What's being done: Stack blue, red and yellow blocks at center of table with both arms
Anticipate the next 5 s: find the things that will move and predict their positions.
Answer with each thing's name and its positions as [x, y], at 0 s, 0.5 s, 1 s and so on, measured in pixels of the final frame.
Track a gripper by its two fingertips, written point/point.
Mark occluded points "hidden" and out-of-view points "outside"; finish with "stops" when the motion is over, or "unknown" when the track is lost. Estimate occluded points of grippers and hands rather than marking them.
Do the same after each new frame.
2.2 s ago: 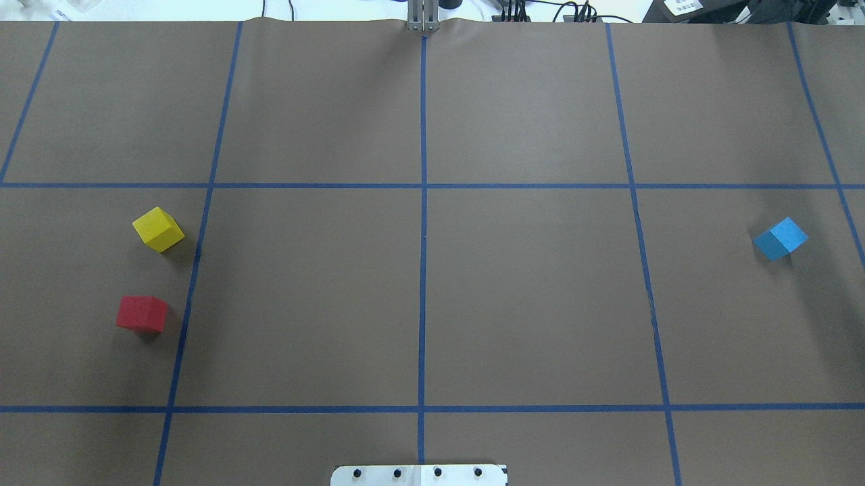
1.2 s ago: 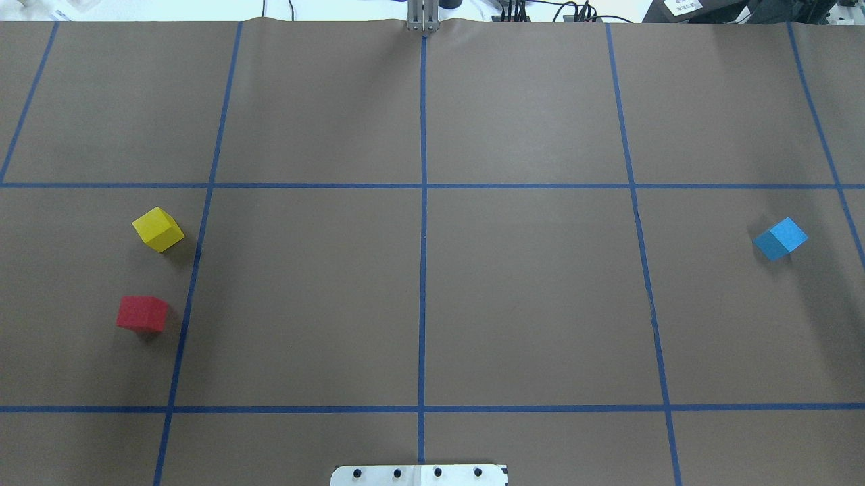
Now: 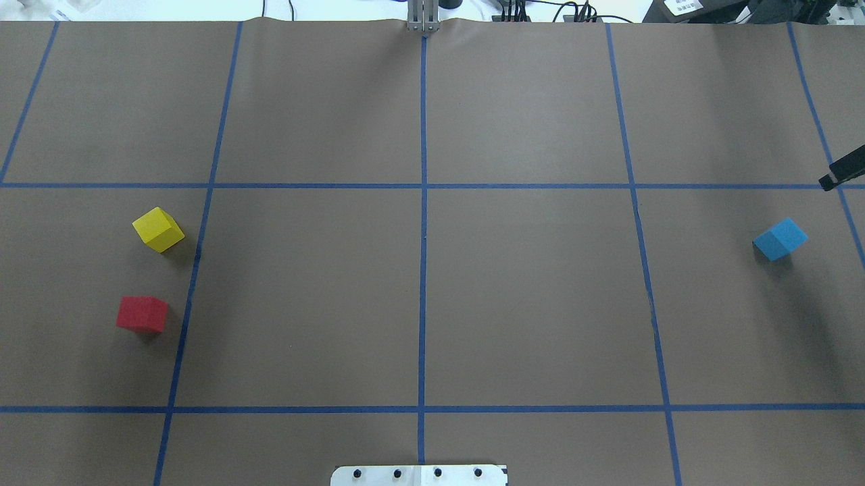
blue block: [780, 239] [780, 239] [780, 239] [780, 239] [780, 239] [779, 239] [771, 225] [747, 177] [679, 159] [553, 179] [427, 200]
robot's right gripper: [827, 185]/outside [789, 222]/[826, 204] [784, 243]/[816, 220] [783, 247]/[813, 224] [774, 243]/[803, 220] [769, 243]/[796, 224] [768, 239]/[785, 227] [749, 176]/[769, 165] [587, 129]/[615, 123] [443, 162]/[472, 160] [413, 195]/[441, 193]

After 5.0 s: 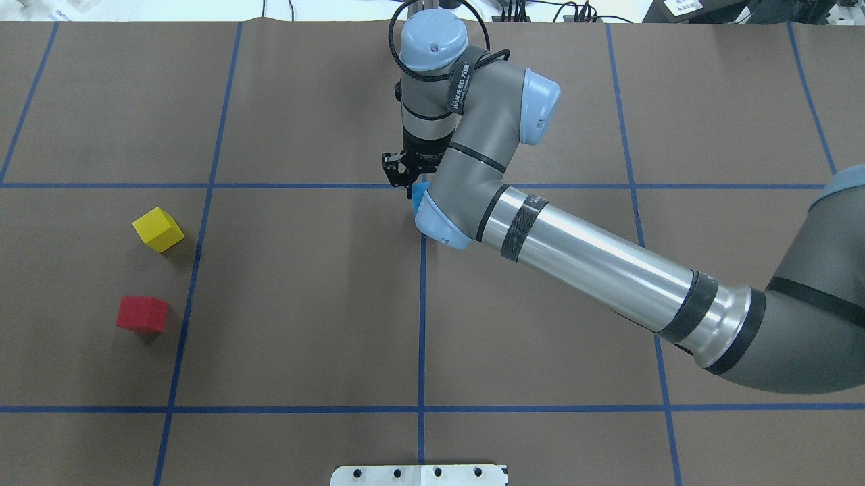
blue block: [427, 200] [419, 211] stops
robot's left gripper: outside outside outside outside outside/[29, 199] [71, 281]/[128, 275] [112, 286]/[167, 281] [116, 290]/[170, 286] [100, 293]/[155, 294] [110, 303]/[164, 305] [110, 306]/[163, 309]
robot's right gripper: [413, 195]/[441, 193] [404, 206]/[432, 205] [401, 208]/[442, 206] [390, 160]/[441, 162] [472, 109]/[524, 114] [553, 119]/[604, 119] [563, 121]/[613, 121] [564, 122]/[615, 121] [565, 124]/[615, 123] [568, 127]/[619, 126] [570, 128]/[621, 128]

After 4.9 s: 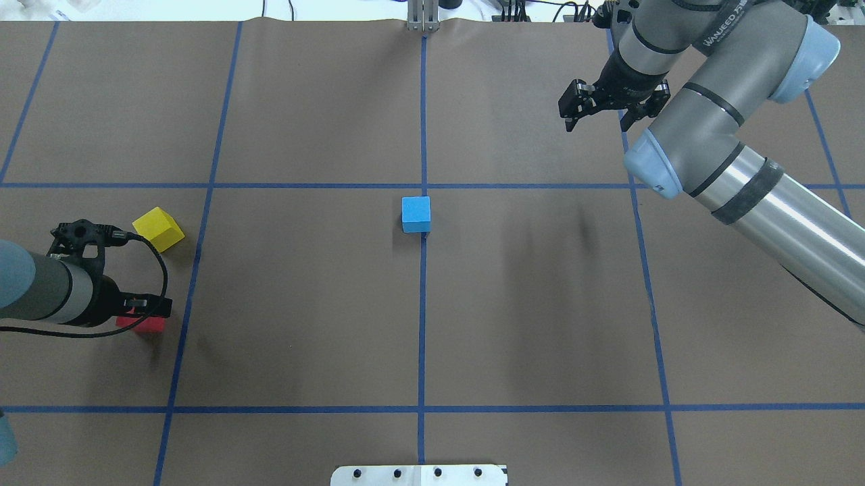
red block: [142, 313] [143, 313] [150, 313] [198, 290] [297, 231] [363, 200] [386, 199] [408, 199] stops
robot's left gripper: [110, 305]/[164, 308] [114, 308]/[162, 310] [132, 308]/[163, 310] [174, 286]/[207, 286] [276, 224]/[309, 225] [368, 181]/[398, 182] [392, 180]/[421, 179] [401, 193]/[430, 192] [400, 197]/[429, 196] [395, 200]/[437, 198] [393, 190]/[445, 189]
robot's right gripper: [570, 128]/[620, 128] [573, 130]/[623, 130] [576, 131]/[626, 131] [581, 126]/[631, 126] [585, 123]/[635, 122] stops

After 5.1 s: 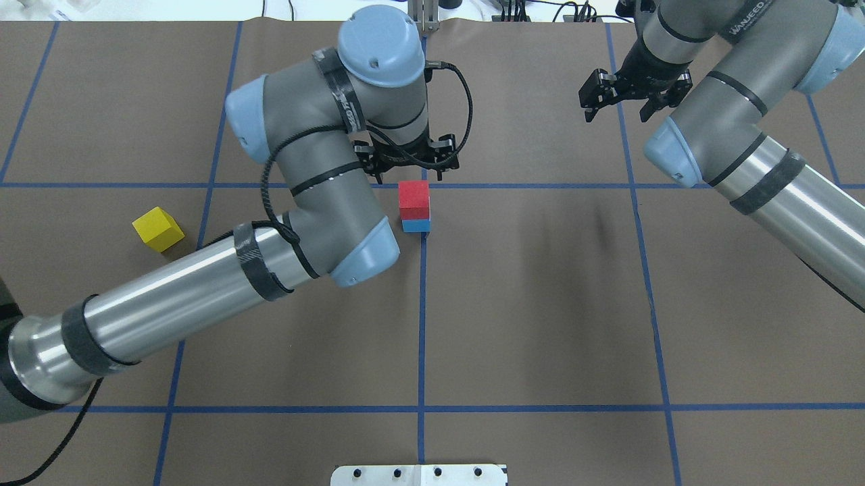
yellow block: [158, 229] [158, 229] [158, 229] [158, 229] [158, 229] [158, 229] [157, 230] [155, 232] [152, 235] [211, 211] [278, 185]
robot's left gripper: [382, 178]/[436, 176] [221, 152]/[280, 154] [127, 189]/[184, 179] [129, 202]/[179, 187] [125, 208]/[175, 192] [126, 220]/[177, 205] [130, 234]/[180, 220] [131, 247]/[174, 236] [136, 247]/[168, 238] [186, 227]/[220, 220] [283, 192]/[320, 190]

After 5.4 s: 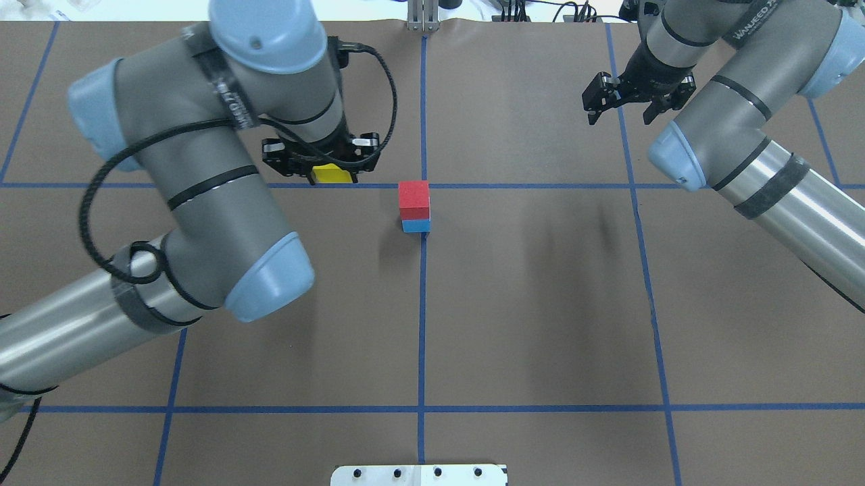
yellow block: [333, 163] [375, 170] [412, 176] [413, 183] [412, 184] stops
robot's left gripper: [354, 176]/[389, 175] [388, 185]/[421, 184] [397, 190]/[430, 189] [397, 196]/[429, 195] [396, 197]/[428, 197] [396, 198]/[429, 197] [387, 193]/[443, 191] [293, 148]/[354, 151] [35, 94]/[101, 105] outside outside
robot's right gripper: [592, 120]/[643, 120] [592, 120]/[642, 120] [592, 120]/[643, 119] [592, 119]/[643, 119] [593, 119]/[644, 118] [594, 118]/[644, 118] [597, 114]/[648, 114] [644, 89]/[696, 87] [794, 100]/[845, 93] outside outside

